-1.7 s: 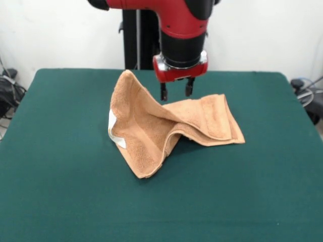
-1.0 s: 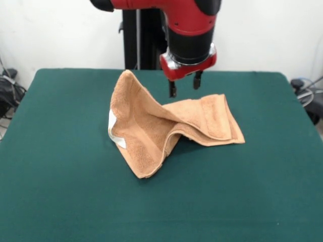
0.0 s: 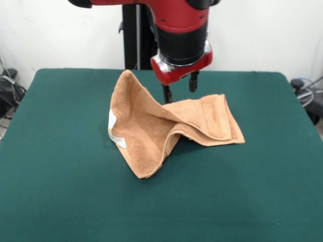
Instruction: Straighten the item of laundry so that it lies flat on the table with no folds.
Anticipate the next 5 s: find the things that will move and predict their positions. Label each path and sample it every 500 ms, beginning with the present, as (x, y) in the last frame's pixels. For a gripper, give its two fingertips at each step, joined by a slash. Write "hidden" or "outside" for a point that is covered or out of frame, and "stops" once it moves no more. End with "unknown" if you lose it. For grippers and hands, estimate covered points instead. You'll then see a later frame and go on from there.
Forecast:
gripper: (185, 92)/(169, 101) (173, 97)/(157, 106) (174, 106)/(159, 115) (178, 118)/(164, 127) (181, 124)/(168, 133) (183, 122)/(169, 131) (190, 121)/(177, 130) (183, 126)/(183, 126) (183, 126)/(183, 126) (178, 118)/(178, 118) (171, 100)/(171, 100)

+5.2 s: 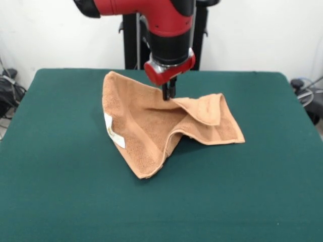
orange towel: (161, 119) (160, 118) (161, 118) (162, 116) (163, 111) (167, 106) (171, 102) (171, 102) (172, 104) (172, 111) (172, 111)
gripper: (172, 97)/(172, 97) (175, 88)/(175, 88) (175, 89)/(175, 89) (180, 86)/(180, 86) (175, 70)/(175, 70) (171, 60)/(171, 60) (169, 54)/(169, 54) (167, 53)/(167, 53) (171, 55)/(171, 55) (178, 51)/(167, 57) (179, 52)/(167, 57)

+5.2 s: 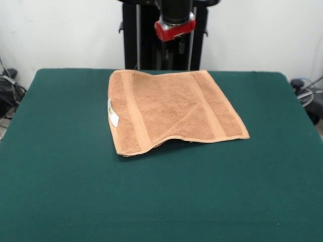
gripper: (180, 52)/(169, 57) (190, 65)/(178, 70) (192, 81)/(179, 86) (187, 83)/(174, 87) (187, 85)/(174, 89) (183, 95)/(169, 98) stops

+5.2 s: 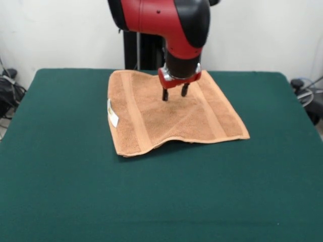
gripper: (182, 95)/(169, 99) (178, 103)/(165, 107) (176, 115)/(162, 118) (174, 121)/(160, 124) (173, 123)/(159, 126) (173, 123)/(159, 126) (174, 123)/(159, 126) (174, 123)/(160, 126) (176, 124)/(161, 128) stops

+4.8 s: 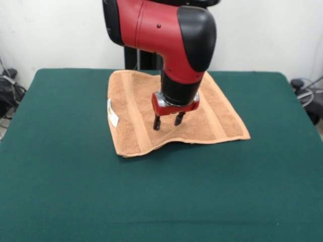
gripper: (175, 126)/(160, 129) (175, 125)/(160, 129) (175, 125)/(160, 129) (175, 125)/(160, 128) (176, 125)/(162, 128) (180, 124)/(165, 127) (182, 123)/(166, 126) (181, 127)/(165, 130) (179, 131)/(164, 135) (178, 136)/(163, 139) (178, 136)/(163, 139)

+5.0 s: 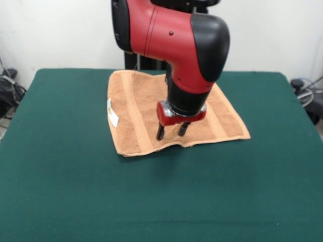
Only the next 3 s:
gripper: (178, 136)/(163, 139) (178, 135)/(163, 138) (181, 122)/(164, 125) (183, 105)/(166, 107) (178, 109)/(162, 111) (179, 107)/(164, 109) (183, 97)/(167, 99)

